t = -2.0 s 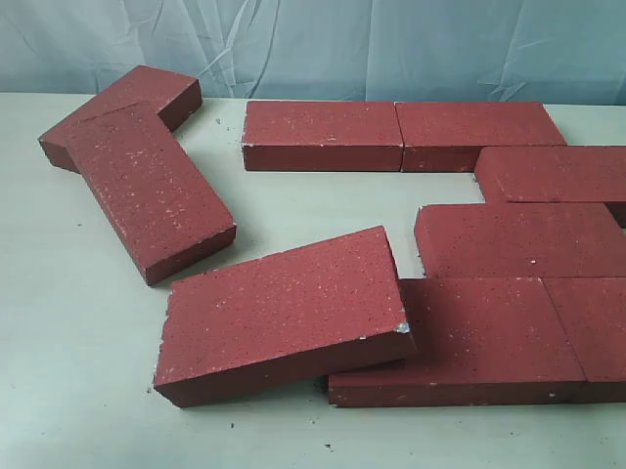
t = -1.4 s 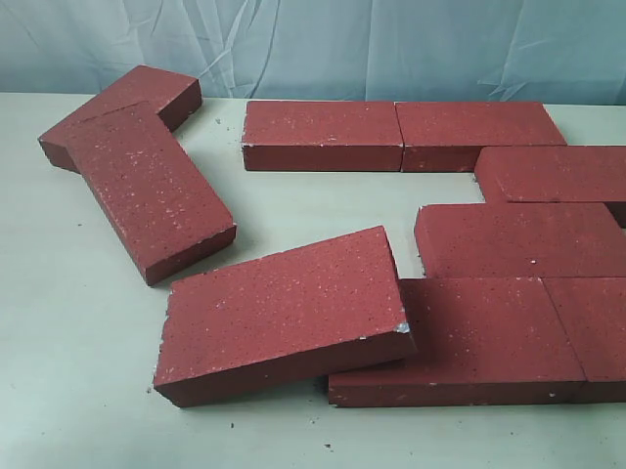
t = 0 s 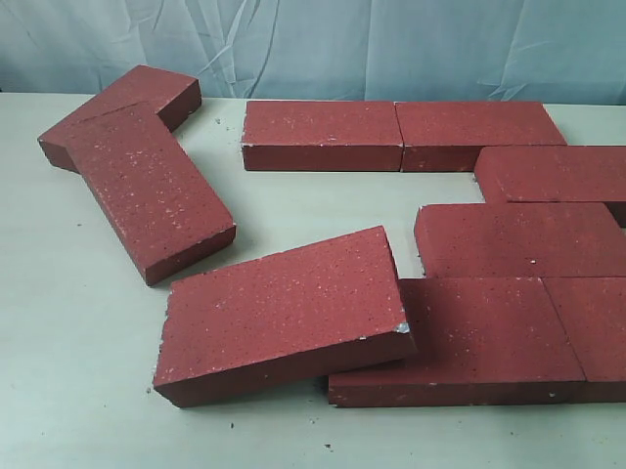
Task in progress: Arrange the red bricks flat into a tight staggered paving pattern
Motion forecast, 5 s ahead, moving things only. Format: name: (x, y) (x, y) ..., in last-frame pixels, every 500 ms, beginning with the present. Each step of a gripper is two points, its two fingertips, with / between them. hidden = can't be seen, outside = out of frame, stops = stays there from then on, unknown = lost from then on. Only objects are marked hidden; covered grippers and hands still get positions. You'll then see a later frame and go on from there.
red brick with chipped corner: (285, 317) (285, 317) (285, 317) (285, 317) (285, 317) (285, 317) (285, 317) (291, 317) (295, 308) (301, 262) (312, 212)
robot's left gripper: outside outside outside (49, 177)/(49, 177) (100, 232)/(100, 232) (100, 309)/(100, 309) (133, 344)/(133, 344) (163, 360)/(163, 360) (165, 357)/(165, 358) (182, 288)/(182, 288) (201, 224)/(201, 225)
robot's right gripper: outside outside (549, 118)/(549, 118) (517, 165)/(517, 165) (499, 192)/(499, 192) (459, 218)/(460, 218) (429, 277)/(429, 277) (413, 299)/(413, 299) (411, 295)/(411, 295) (423, 260)/(423, 260) (424, 224)/(424, 224)

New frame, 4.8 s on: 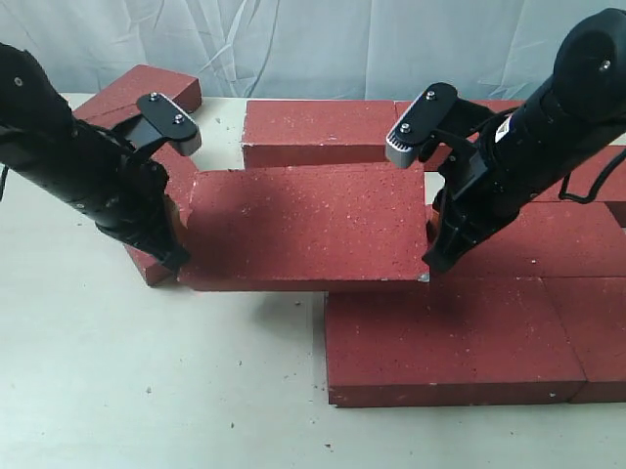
red brick with chipped corner: (306, 229) (320, 187) (331, 152) (331, 145) (325, 155) (320, 165) (316, 176) (316, 191) stops
speckled red brick: (150, 191) (150, 191) (150, 191) (150, 191) (147, 193) (143, 194) (141, 194) stops
robot's left gripper: (192, 244)/(193, 245) (213, 195)/(213, 195) (237, 163)/(237, 163) (242, 160)/(242, 160) (239, 177)/(239, 177) (224, 192)/(225, 192) (222, 181)/(230, 188) (205, 172)/(215, 179) (213, 177)/(214, 177) (219, 184)/(220, 184) (228, 176)/(229, 176)
robot's right gripper: (423, 240)/(423, 239) (422, 210)/(422, 210) (438, 157)/(438, 156) (422, 153)/(422, 153) (419, 165)/(419, 164) (406, 173)/(406, 173) (409, 182)/(409, 182) (432, 178)/(432, 178) (364, 206)/(364, 206) (336, 234)/(336, 234) (335, 217)/(335, 217)

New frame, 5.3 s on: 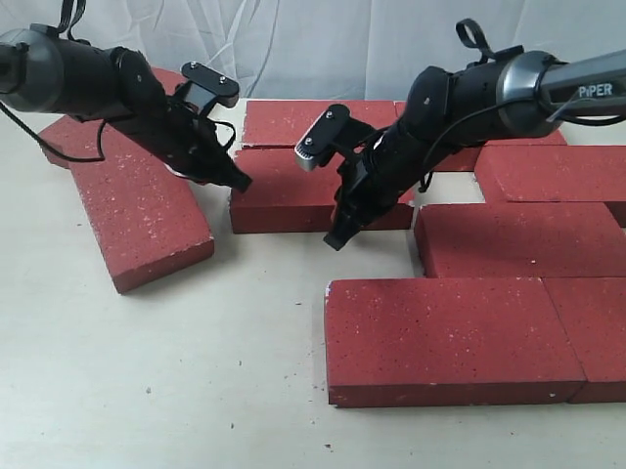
red brick with chipped corner: (321, 190) (325, 190) (336, 189) (352, 188) (363, 188) (389, 188) (402, 188) (409, 188) stops
robot's left gripper: (228, 176)/(228, 176) (229, 182)/(230, 183) (246, 186)/(247, 187) (261, 184)/(261, 185) (277, 188)/(277, 188) (301, 187)/(302, 187) (316, 187)/(316, 187) (323, 188)/(324, 188) (280, 170)/(281, 171) (179, 132)/(180, 133) (114, 162)/(114, 162)
robot's right gripper: (338, 222)/(338, 222) (362, 218)/(362, 218) (371, 231)/(371, 231) (402, 199)/(402, 199) (460, 156)/(460, 156) (460, 157)/(460, 157) (460, 157)/(460, 157) (460, 157)/(460, 157) (458, 153)/(458, 153) (434, 153)/(434, 153) (349, 174)/(349, 174)

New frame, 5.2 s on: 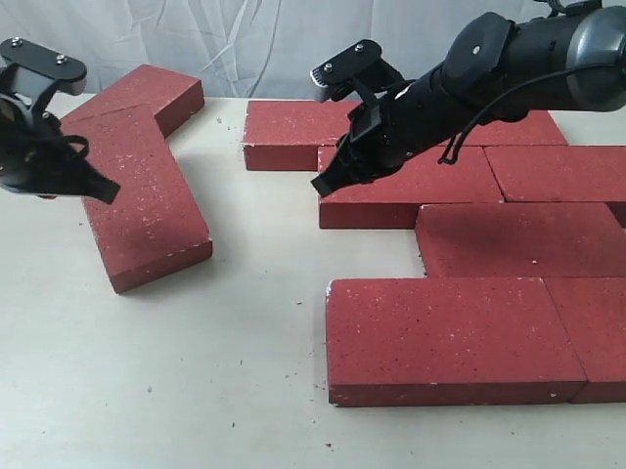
speckled red brick: (137, 196) (137, 196) (137, 196) (137, 196) (149, 197) (166, 207) (187, 236) (187, 236) (187, 238) (197, 242) (208, 244)
robot's left gripper: (83, 182)/(83, 182) (19, 224)/(19, 224) (20, 223)/(20, 223) (53, 232)/(53, 232) (87, 228)/(87, 229) (119, 229)/(120, 229) (148, 232)/(148, 233) (120, 132)/(120, 132) (148, 157)/(149, 157) (157, 168)/(158, 169) (142, 195)/(142, 195)
robot's right gripper: (332, 174)/(332, 174) (287, 171)/(287, 171) (238, 153)/(238, 153) (216, 164)/(216, 164) (187, 190)/(187, 190) (219, 177)/(219, 177) (272, 152)/(272, 152) (247, 258)/(247, 258) (256, 313)/(256, 313) (254, 318)/(254, 318) (300, 285)/(300, 285)

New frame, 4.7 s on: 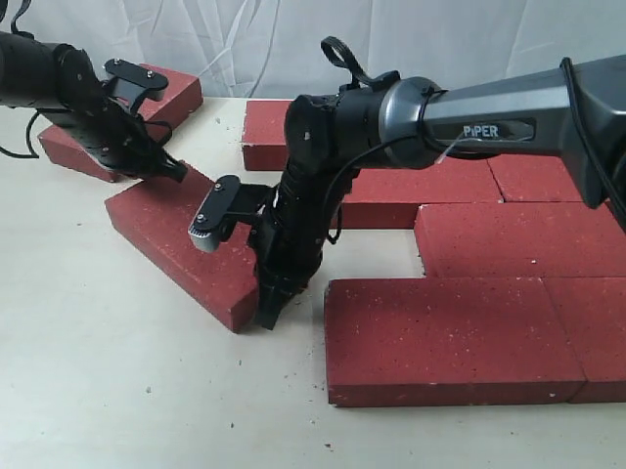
speckled red brick: (202, 244) (211, 246) (215, 253) (216, 253) (218, 253) (220, 252) (222, 251) (244, 254) (250, 253) (284, 256) (306, 252)
robot's left gripper: (154, 178)/(154, 178) (132, 212)/(132, 212) (120, 228)/(121, 228) (120, 223)/(120, 223) (81, 229)/(81, 229) (109, 246)/(109, 246) (125, 259)/(125, 260) (139, 260)/(139, 260) (145, 255)/(146, 255) (180, 268)/(180, 269) (203, 260)/(203, 260)
robot's right gripper: (269, 305)/(269, 305) (312, 277)/(312, 277) (327, 274)/(327, 274) (357, 241)/(357, 241) (350, 239)/(350, 239) (342, 242)/(342, 242) (330, 226)/(330, 226) (374, 228)/(374, 228) (426, 189)/(426, 189) (445, 144)/(445, 144) (444, 142)/(444, 142)

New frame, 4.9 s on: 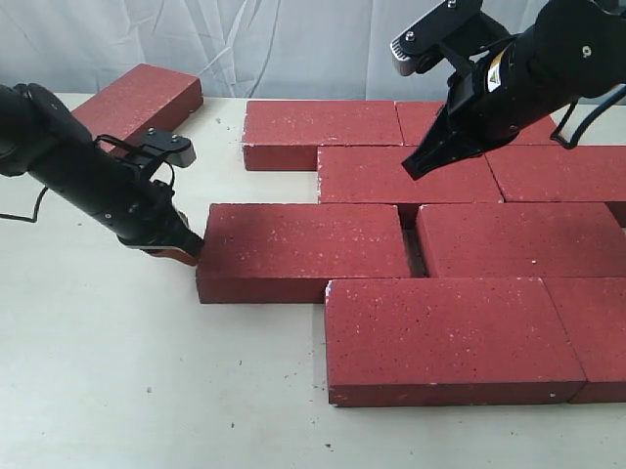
speckled red brick: (304, 252) (316, 253) (327, 254) stops
red brick: (122, 122) (122, 122) (122, 122) (122, 122) (122, 122) (122, 122) (122, 122) (122, 128) (121, 149) (116, 169) (116, 169)
robot's left gripper: (200, 259)/(200, 259) (212, 262)/(212, 263) (226, 265)/(226, 265) (220, 266)/(220, 267) (135, 84)/(136, 84) (138, 51)/(139, 51) (150, 88)/(150, 88) (153, 102)/(153, 102) (153, 134)/(153, 134) (128, 158)/(129, 158) (139, 99)/(139, 99)
robot's right gripper: (444, 142)/(444, 142) (444, 141)/(444, 141) (443, 140)/(443, 140) (442, 138)/(442, 138) (426, 141)/(426, 141) (416, 140)/(416, 140) (415, 137)/(415, 137) stops

